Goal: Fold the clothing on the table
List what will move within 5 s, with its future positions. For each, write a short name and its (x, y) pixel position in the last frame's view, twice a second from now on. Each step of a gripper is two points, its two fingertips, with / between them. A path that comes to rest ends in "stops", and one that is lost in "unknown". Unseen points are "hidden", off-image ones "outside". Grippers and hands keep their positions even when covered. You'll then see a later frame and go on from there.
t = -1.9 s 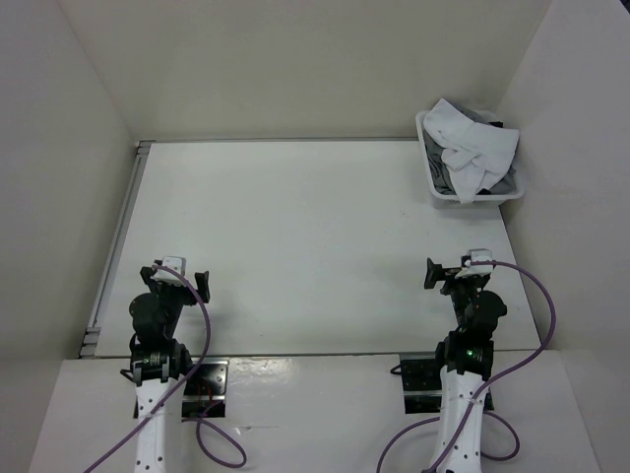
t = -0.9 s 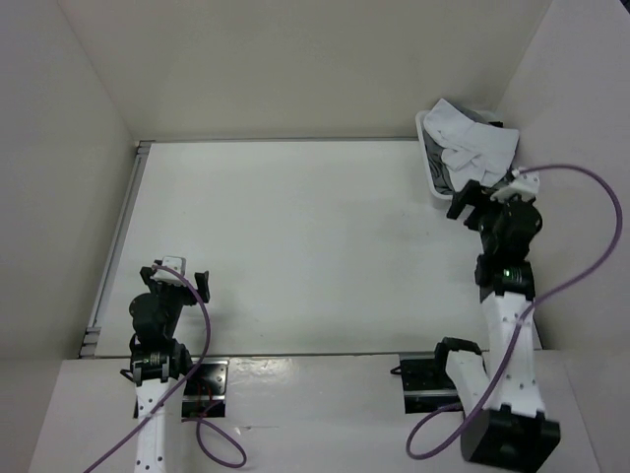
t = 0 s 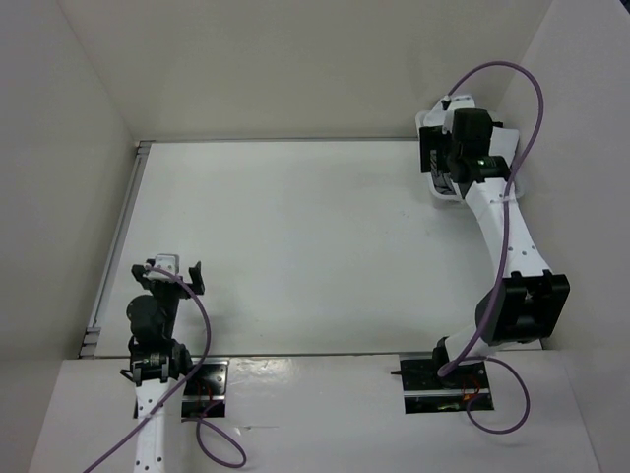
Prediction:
white cloth garment: (471, 148) (471, 148) (471, 148) (471, 148) (471, 148) (471, 148) (471, 148) (471, 148) (479, 146) (448, 165) (358, 211)
robot's left gripper: (163, 259)/(198, 261) (85, 155)/(128, 146) (122, 182)/(158, 180) (152, 223)/(184, 219) (150, 202)/(185, 200) (149, 204)/(184, 203) (150, 205)/(185, 204) (151, 206)/(186, 204) (152, 207)/(187, 206) (155, 208)/(189, 207) (159, 208)/(193, 208)
robot's right gripper: (429, 159)/(466, 155) (442, 147)/(477, 137) (435, 169)/(468, 163) (474, 192)/(510, 194) (458, 178)/(493, 180) (444, 179)/(473, 177) (460, 144)/(492, 146) (459, 164)/(477, 165) (476, 146)/(477, 146) (482, 109)/(483, 109) (368, 153)/(381, 145)

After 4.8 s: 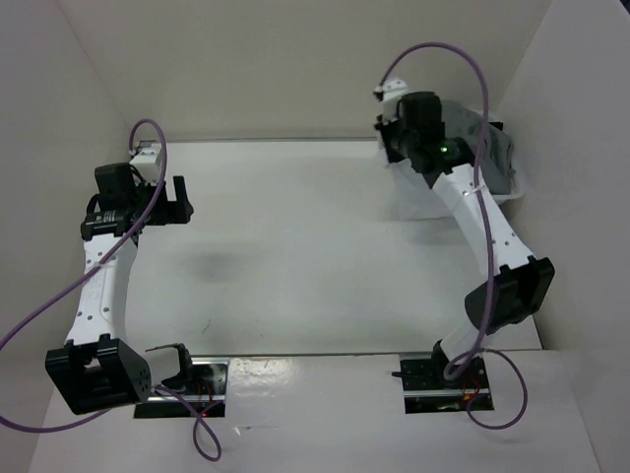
white cloth garment: (418, 183) (301, 246) (251, 285) (251, 285) (251, 285) (251, 284) (252, 283) (252, 276) (250, 262) stops
robot's left gripper: (158, 208)/(192, 208) (163, 208)/(196, 209) (207, 229)/(229, 240) (232, 253)/(244, 270) (254, 268)/(261, 283) (256, 270)/(262, 280) (258, 272)/(258, 272) (246, 215)/(246, 215) (179, 170)/(205, 186) (141, 188)/(177, 205) (152, 217)/(187, 229)
robot's right gripper: (388, 143)/(390, 142) (379, 184)/(413, 162) (379, 196)/(411, 176) (373, 206)/(402, 185) (377, 211)/(407, 191) (379, 212)/(409, 192) (380, 215)/(410, 195) (381, 217)/(410, 197) (378, 218)/(408, 199) (332, 255)/(351, 231) (285, 259)/(301, 232)

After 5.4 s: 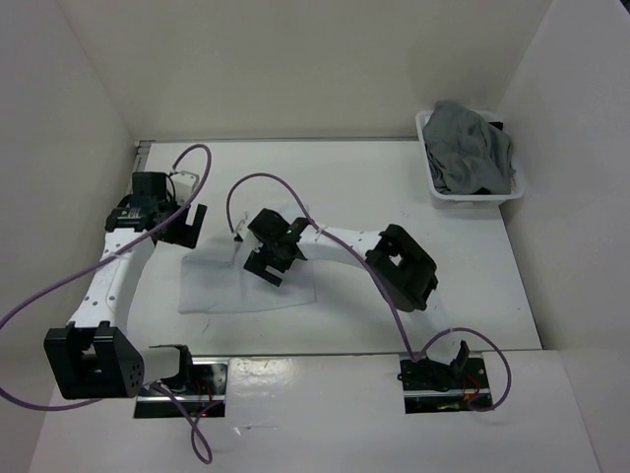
white cloth garment: (250, 262) (255, 263) (265, 261) (286, 259) (288, 258) (288, 258) (288, 258) (282, 257) (273, 256) stops
robot's left gripper: (161, 229)/(195, 239) (180, 240)/(210, 255) (211, 245)/(236, 265) (228, 251)/(249, 274) (239, 252)/(259, 276) (248, 263)/(252, 267) (248, 261)/(248, 261) (218, 244)/(218, 244) (179, 261)/(194, 266) (158, 226)/(187, 234) (194, 233)/(221, 241)
robot's right gripper: (273, 279)/(286, 252) (283, 274)/(298, 248) (296, 271)/(313, 246) (316, 257)/(336, 238) (320, 257)/(340, 237) (322, 257)/(343, 237) (323, 259)/(343, 239) (322, 261)/(342, 241) (323, 264)/(342, 244) (319, 261)/(338, 241) (306, 256)/(325, 234)

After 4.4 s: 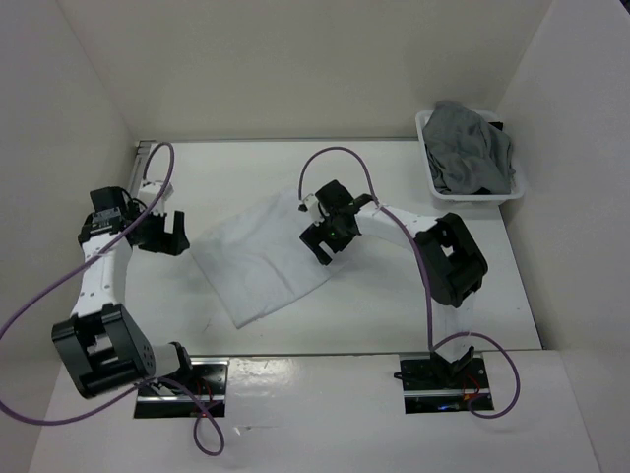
robot's left gripper: (160, 237)/(189, 244) (189, 228)/(217, 236) (199, 237)/(226, 247) (200, 239)/(227, 254) (202, 241)/(227, 258) (212, 254)/(234, 274) (224, 263)/(244, 285) (205, 215)/(235, 232) (172, 231)/(205, 234) stops
robot's right gripper: (321, 262)/(340, 242) (305, 256)/(324, 234) (309, 257)/(327, 234) (321, 272)/(339, 249) (322, 260)/(340, 237) (321, 224)/(341, 205) (317, 216)/(338, 197) (309, 215)/(331, 194) (275, 263)/(291, 238) (258, 253)/(273, 228) (262, 260)/(277, 236)

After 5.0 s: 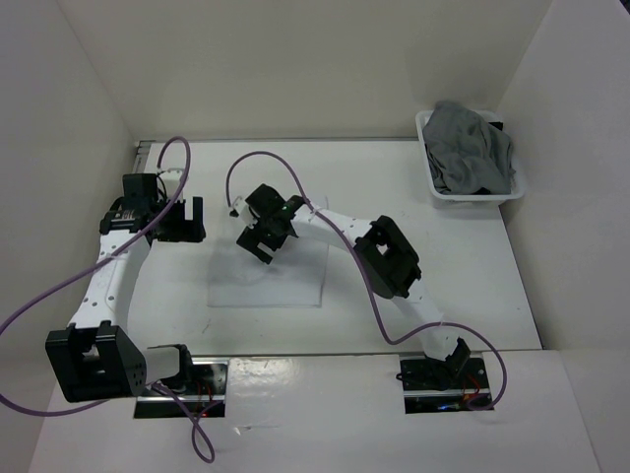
white cloth garment: (270, 252) (271, 255) (272, 259) (290, 268) (300, 274) stops
robot's left gripper: (172, 232)/(204, 234) (173, 232)/(205, 234) (174, 233)/(206, 234) (175, 233)/(207, 234) (175, 233)/(207, 234) (175, 233)/(207, 235) (175, 233)/(207, 235) (177, 233)/(208, 234) (214, 221)/(235, 224) (234, 219)/(249, 222) (247, 217)/(260, 220)
robot's right gripper: (262, 260)/(277, 236) (263, 266)/(276, 241) (267, 271)/(277, 245) (284, 278)/(295, 252) (294, 281)/(308, 256) (297, 283)/(309, 257) (295, 288)/(304, 260) (298, 290)/(306, 261) (354, 207)/(376, 188) (354, 224)/(375, 208) (355, 224)/(376, 208)

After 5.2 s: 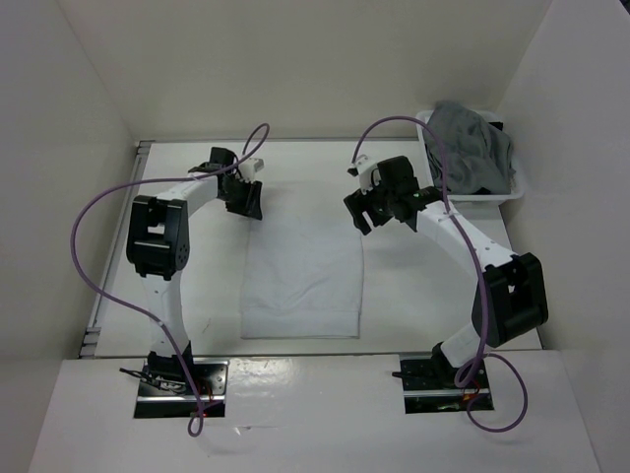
white cloth garment: (302, 277) (302, 278) (302, 278) (302, 279) (302, 280) (303, 280) (304, 278) (305, 272) (306, 266) (308, 254) (309, 242)
robot's left gripper: (252, 216)/(262, 218) (258, 218)/(258, 218) (258, 218)/(258, 218) (256, 220)/(256, 220) (255, 221)/(255, 221) (255, 221)/(255, 221) (254, 222)/(254, 222) (252, 225)/(252, 225) (251, 208)/(251, 208) (254, 188)/(254, 188) (257, 187)/(257, 187)
robot's right gripper: (356, 224)/(376, 208) (357, 224)/(378, 209) (351, 223)/(370, 210) (353, 229)/(367, 219) (349, 225)/(361, 217) (349, 222)/(356, 218) (350, 219)/(351, 219) (351, 218)/(351, 218) (351, 203)/(351, 203) (354, 189)/(354, 189) (358, 177)/(358, 177)

